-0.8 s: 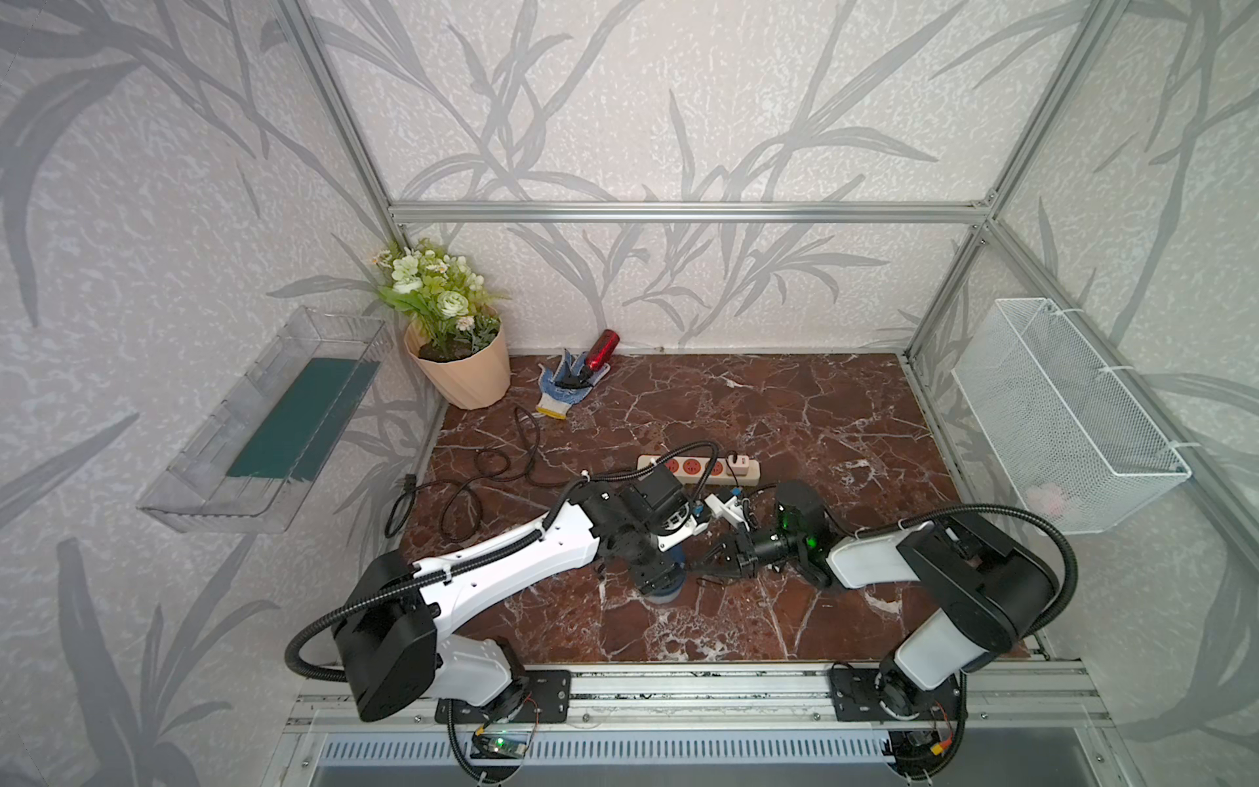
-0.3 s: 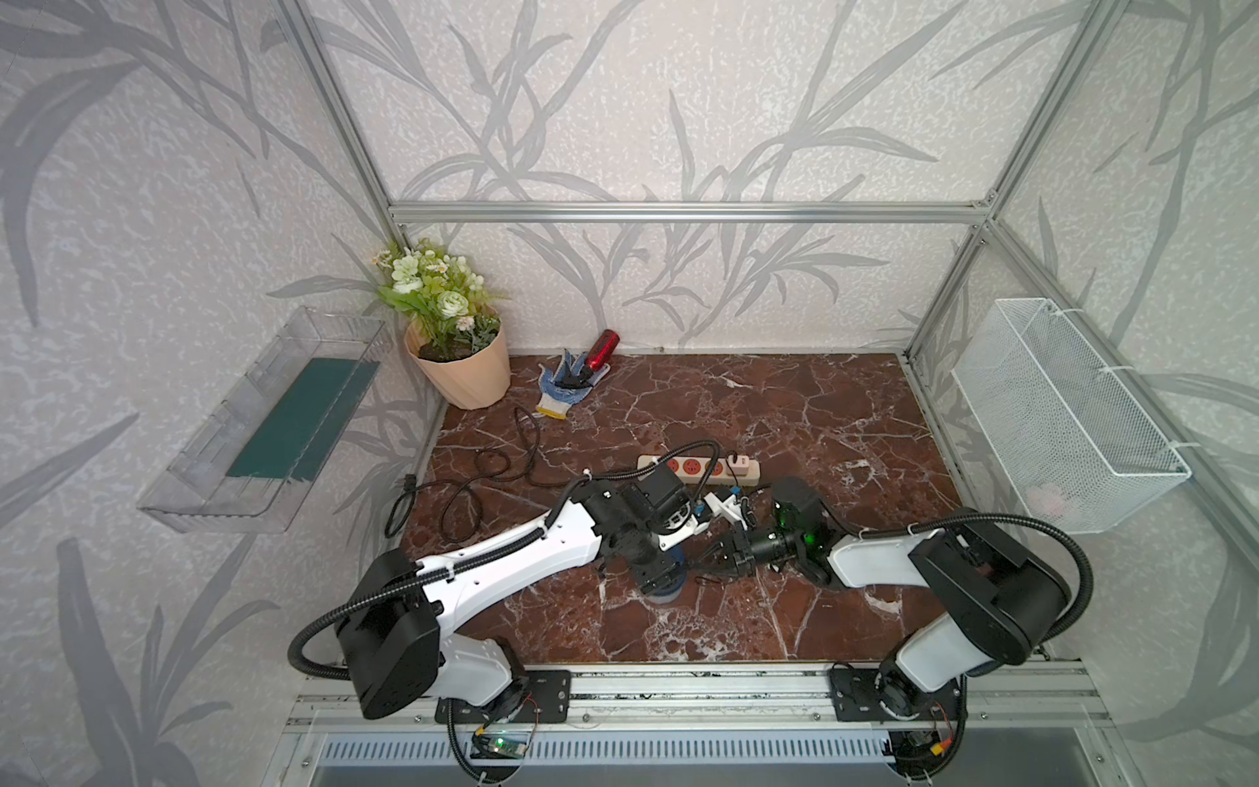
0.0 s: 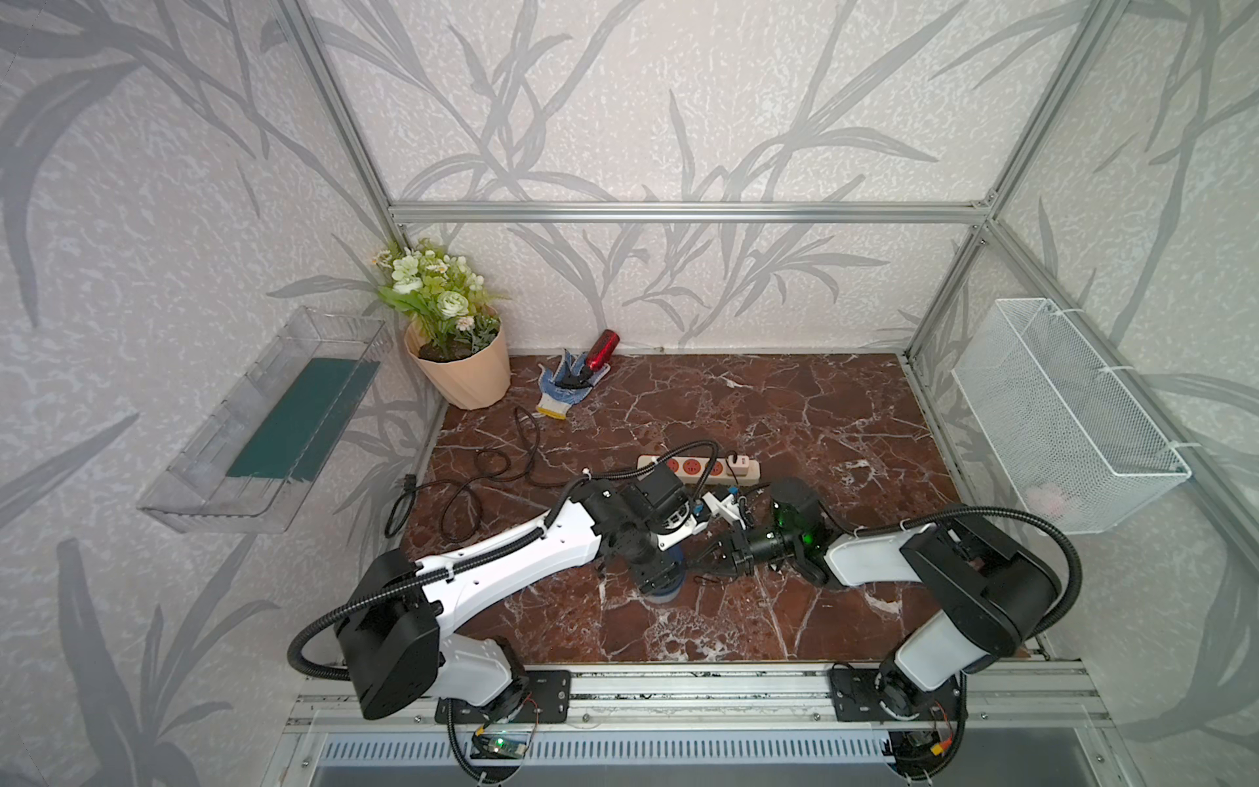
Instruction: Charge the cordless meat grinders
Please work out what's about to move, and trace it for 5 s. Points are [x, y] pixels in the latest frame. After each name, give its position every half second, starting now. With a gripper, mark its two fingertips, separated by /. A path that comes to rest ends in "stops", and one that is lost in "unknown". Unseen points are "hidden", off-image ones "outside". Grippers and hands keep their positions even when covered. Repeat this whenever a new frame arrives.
left gripper: [651, 586]/[679, 557] [653, 582]/[683, 553] [569, 501]/[597, 492] [510, 478]/[553, 478] [487, 487]/[544, 483] stops
right gripper: [700, 571]/[696, 561] [708, 551]/[704, 531] [759, 500]/[753, 479] [804, 488]/[803, 466] [812, 497]/[814, 473] [809, 498]/[811, 474] [806, 496]/[808, 471] [803, 499]/[804, 473] [801, 497]/[801, 474] [801, 496]/[801, 474] [798, 508]/[797, 484]

